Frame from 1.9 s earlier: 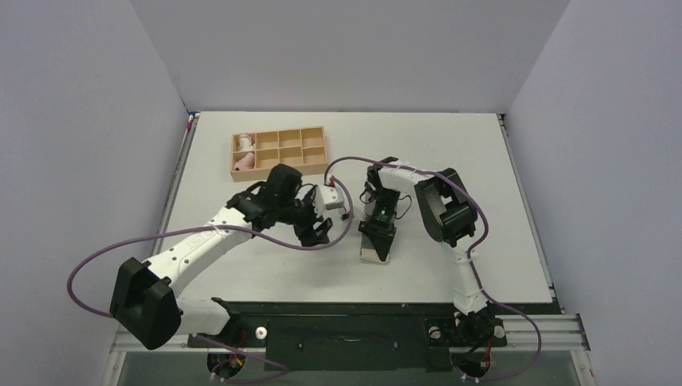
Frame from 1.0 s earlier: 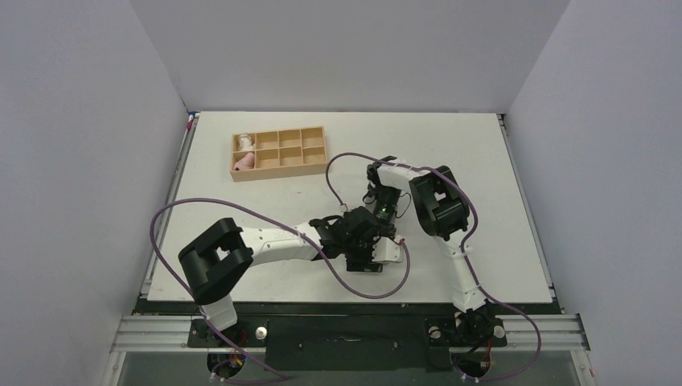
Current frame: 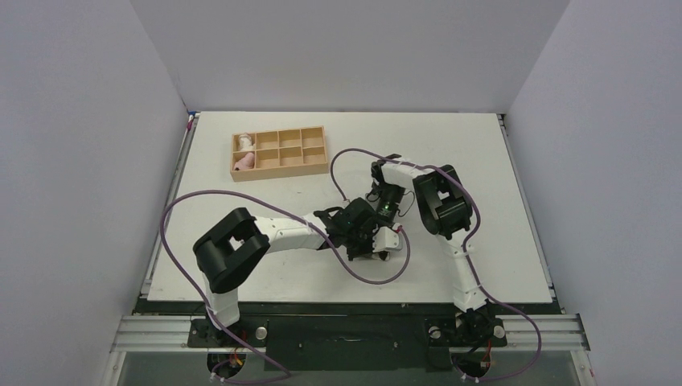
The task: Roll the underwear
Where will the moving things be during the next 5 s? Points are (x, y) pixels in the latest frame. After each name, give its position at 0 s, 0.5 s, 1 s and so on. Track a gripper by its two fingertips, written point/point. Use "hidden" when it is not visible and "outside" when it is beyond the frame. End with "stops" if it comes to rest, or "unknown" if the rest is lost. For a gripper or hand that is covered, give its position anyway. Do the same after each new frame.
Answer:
robot's left gripper: (370, 253)/(370, 255) (371, 251)/(371, 253) (373, 249)/(373, 250) (373, 247)/(374, 248) (372, 248)/(373, 248) (372, 249)/(372, 248) (372, 249)/(372, 249) (370, 249)/(372, 247) (361, 245)/(364, 243) (339, 240)/(342, 237) (308, 218)/(311, 217)
robot's right gripper: (382, 259)/(383, 257) (390, 237)/(392, 233) (410, 222)/(417, 216) (407, 226)/(416, 215) (391, 246)/(397, 229) (384, 255)/(387, 237) (383, 251)/(384, 241) stops

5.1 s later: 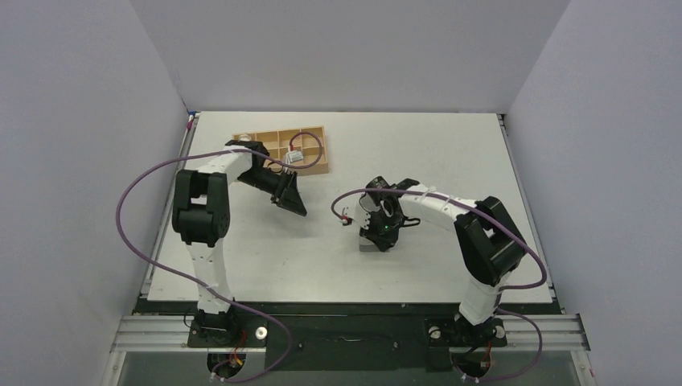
grey underwear: (374, 231) (376, 231) (379, 230) (380, 229) (380, 228) (383, 229) stops
robot's left gripper: (305, 213)/(307, 213) (297, 206)/(303, 215) (345, 222)/(349, 249) (368, 235)/(369, 261) (370, 241)/(370, 262) (373, 247)/(373, 249) (374, 250)/(374, 253) (375, 248)/(375, 251) (379, 245)/(379, 248) stops
robot's right gripper: (382, 249)/(382, 245) (381, 249)/(381, 247) (382, 253)/(383, 252) (382, 253)/(383, 252) (382, 253)/(383, 252) (383, 253)/(383, 253) (385, 248)/(388, 243) (395, 234)/(398, 227) (412, 222)/(419, 213) (421, 214)/(434, 202) (405, 233)/(417, 217)

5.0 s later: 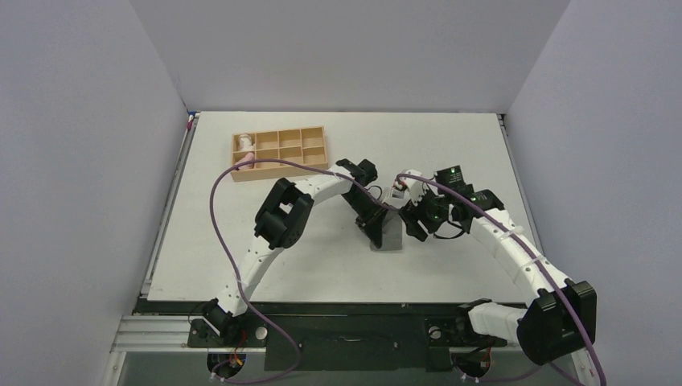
robot's left gripper: (380, 247)/(381, 247) (379, 247)/(380, 247) (379, 248)/(380, 247) (378, 248)/(379, 247) (376, 247)/(379, 246) (370, 246)/(374, 243) (355, 244)/(360, 241) (314, 226)/(319, 222) (302, 215)/(306, 216) (318, 225)/(322, 236) (359, 240)/(359, 259)
robot's right gripper: (408, 232)/(419, 216) (391, 250)/(397, 230) (389, 257)/(391, 239) (389, 251)/(390, 238) (389, 245)/(390, 240) (389, 245)/(390, 240) (388, 244)/(388, 239) (387, 243)/(387, 239) (386, 242)/(387, 238) (384, 253)/(385, 252) (383, 254)/(384, 253)

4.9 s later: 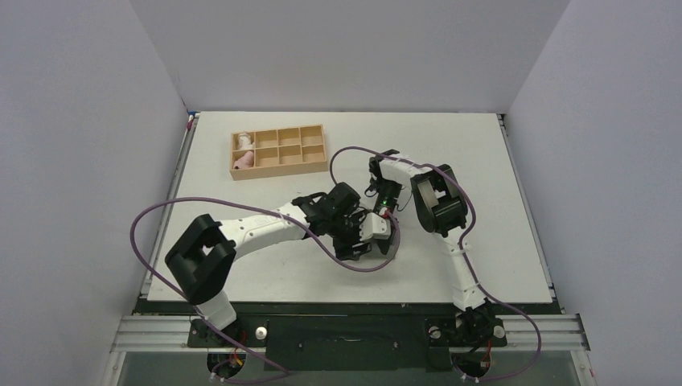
robot's left gripper: (358, 239)/(359, 258) (371, 239)/(371, 260) (372, 244)/(372, 263) (375, 246)/(375, 251) (377, 247)/(377, 250) (381, 245)/(381, 248) (380, 244)/(381, 247) (381, 241)/(382, 243) (382, 241)/(383, 242) (380, 247)/(382, 246) (378, 249)/(380, 248)
robot's right gripper: (383, 254)/(384, 253) (382, 254)/(383, 253) (383, 254)/(384, 253) (384, 254)/(385, 253) (386, 251)/(389, 249) (392, 242)/(394, 238) (404, 227)/(407, 222) (421, 221)/(429, 214) (419, 232)/(428, 220) (401, 246)/(406, 228) (395, 252)/(398, 235)

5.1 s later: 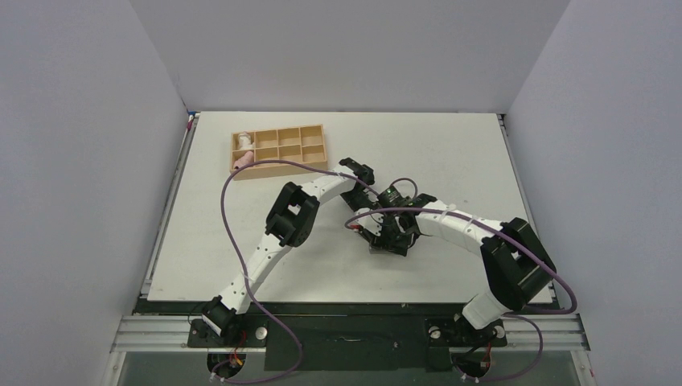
robot's left gripper: (378, 249)/(380, 248) (377, 248)/(379, 247) (369, 247)/(376, 244) (365, 247)/(372, 245) (357, 244)/(362, 243) (343, 240)/(347, 238) (327, 234)/(331, 233) (308, 222)/(313, 223) (299, 214)/(305, 219) (336, 229)/(339, 246) (368, 246)/(368, 265)
robot's right gripper: (395, 252)/(398, 236) (394, 250)/(395, 244) (391, 251)/(392, 246) (388, 252)/(388, 246) (387, 252)/(387, 247) (387, 252)/(388, 247) (387, 252)/(387, 247) (387, 252)/(387, 247) (387, 254)/(387, 250) stops

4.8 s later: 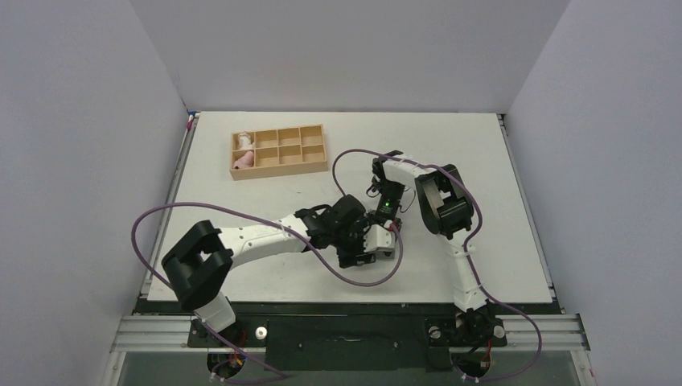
robot's left gripper: (362, 244)/(362, 263) (372, 240)/(372, 260) (375, 244)/(375, 252) (375, 246)/(375, 250) (376, 243)/(376, 248) (377, 239)/(377, 243) (376, 238)/(376, 241) stops
robot's right gripper: (387, 255)/(388, 254) (387, 255)/(388, 254) (387, 255)/(388, 254) (387, 255)/(389, 253) (392, 240)/(399, 230) (406, 219)/(419, 207) (421, 191)/(447, 178) (432, 193)/(461, 187) (418, 205)/(445, 192) (403, 245)/(418, 217) (396, 250)/(403, 221)

